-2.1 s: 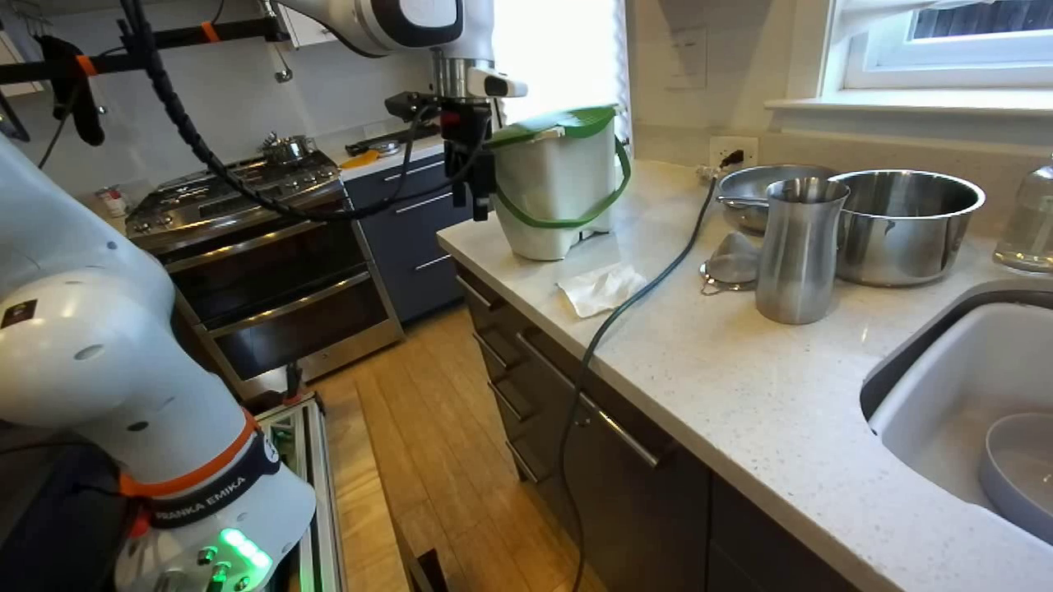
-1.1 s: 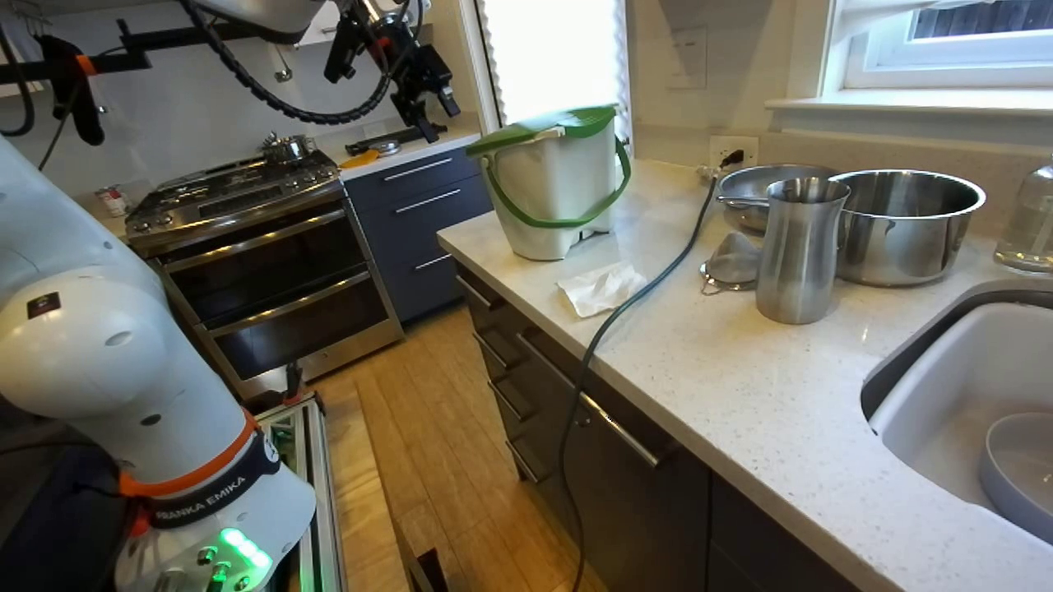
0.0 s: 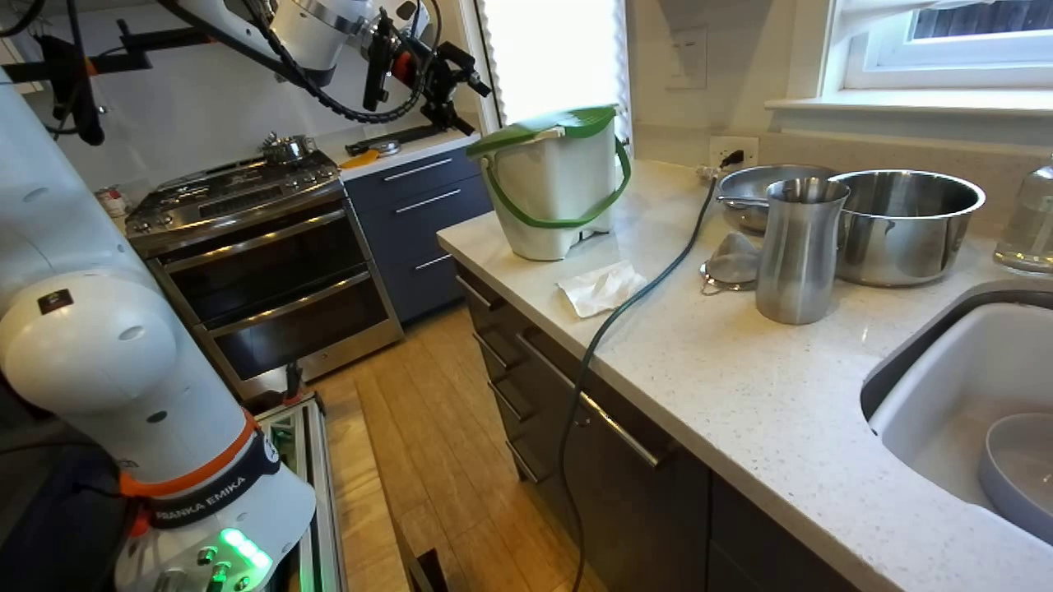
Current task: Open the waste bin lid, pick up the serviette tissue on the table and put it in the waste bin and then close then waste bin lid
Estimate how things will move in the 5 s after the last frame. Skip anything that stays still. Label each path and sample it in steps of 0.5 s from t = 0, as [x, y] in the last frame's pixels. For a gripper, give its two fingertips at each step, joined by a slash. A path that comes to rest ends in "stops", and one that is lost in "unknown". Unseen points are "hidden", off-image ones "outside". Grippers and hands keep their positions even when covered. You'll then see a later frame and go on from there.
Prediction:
green bin lid: [545, 127] [545, 127] [545, 127] [546, 127] [547, 128] [548, 128] [548, 128] [546, 127] [545, 112] [543, 88] [552, 70]
gripper: [489, 93]/[474, 129] [498, 86]/[486, 127] [511, 100]/[502, 141] [505, 87]/[500, 133] [503, 84]/[500, 131] [500, 105]/[495, 149] [504, 106]/[499, 150] [505, 99]/[500, 145] [497, 66]/[494, 116] [511, 9]/[507, 66] outside/[539, 46]

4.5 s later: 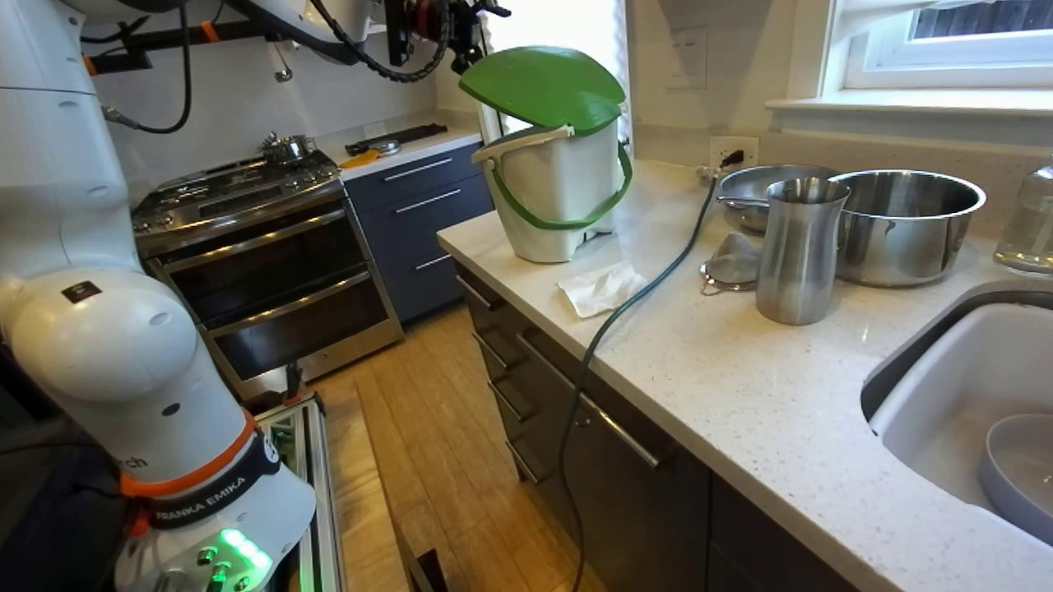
green bin lid: [543, 89] [551, 71] [557, 58] [563, 49] stops
gripper: [509, 12]/[505, 69] outside/[537, 47] outside/[552, 21] outside outside outside outside/[527, 27] [492, 14]/[482, 55] [468, 53]/[461, 85] [477, 56]/[462, 91] [516, 142]/[476, 162]

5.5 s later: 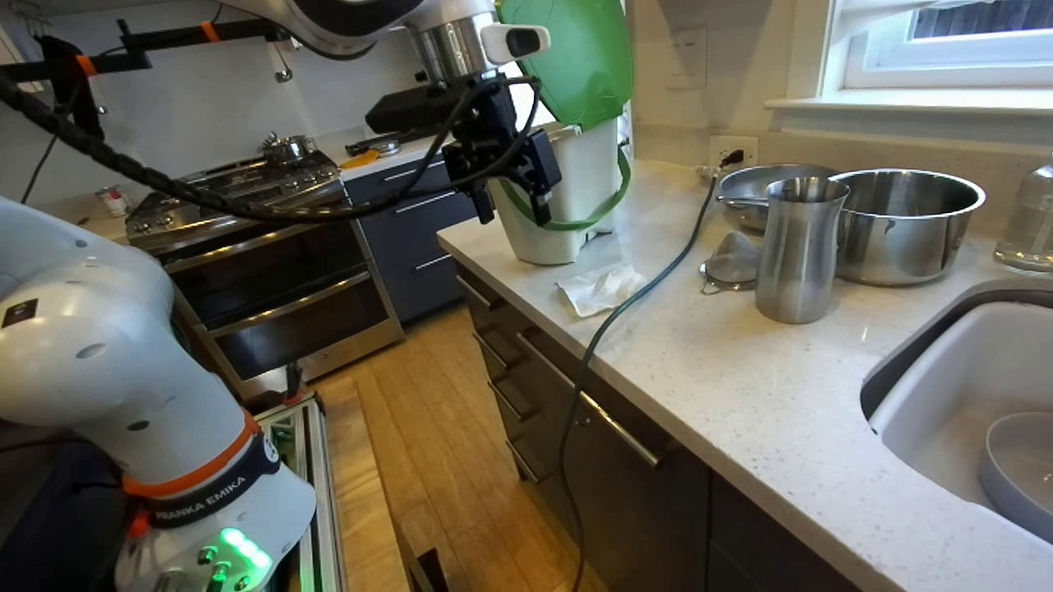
gripper: [544, 223]/[491, 223] [554, 245]/[501, 241] [583, 255]/[530, 253] [598, 285]/[546, 277] [607, 294]/[556, 284] [598, 303]/[571, 297] [593, 303]/[592, 303] [607, 286]/[586, 282] [625, 293]/[577, 282] [618, 299]/[587, 292] [615, 285]/[613, 285]

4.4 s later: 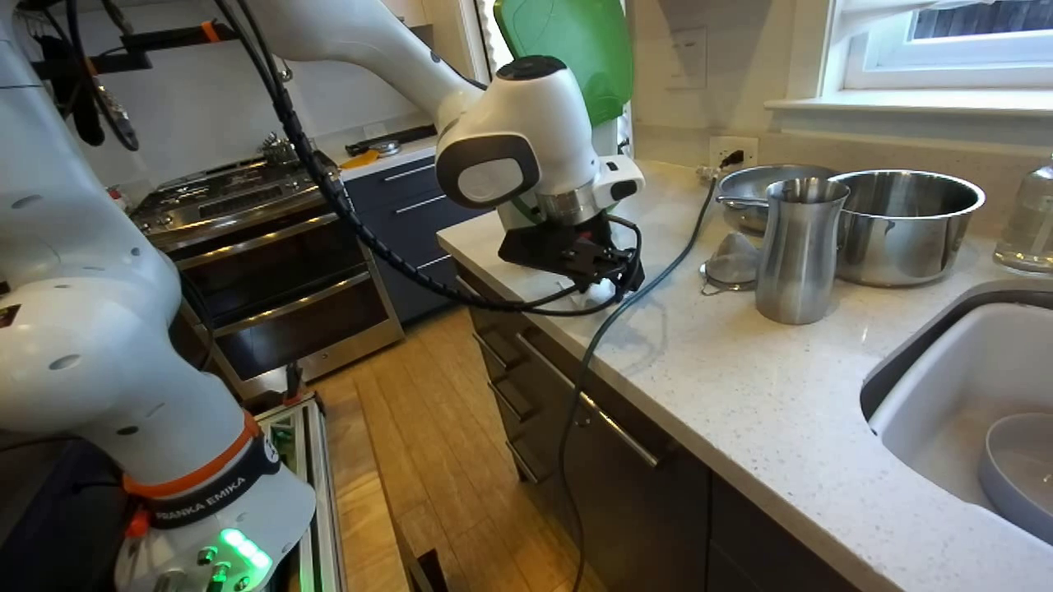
white serviette tissue: [602, 291] [607, 280] [579, 235] [535, 183] [492, 132] [481, 106] [528, 130] hidden hidden hidden hidden
gripper: [621, 300]/[584, 292] [616, 291]/[608, 290] [581, 243]/[580, 243] [473, 162]/[473, 162] [430, 119]/[429, 119] [481, 94]/[481, 94] [525, 101]/[506, 111] [507, 79]/[467, 99] [469, 62]/[431, 78] [457, 12]/[423, 32] outside/[460, 4]

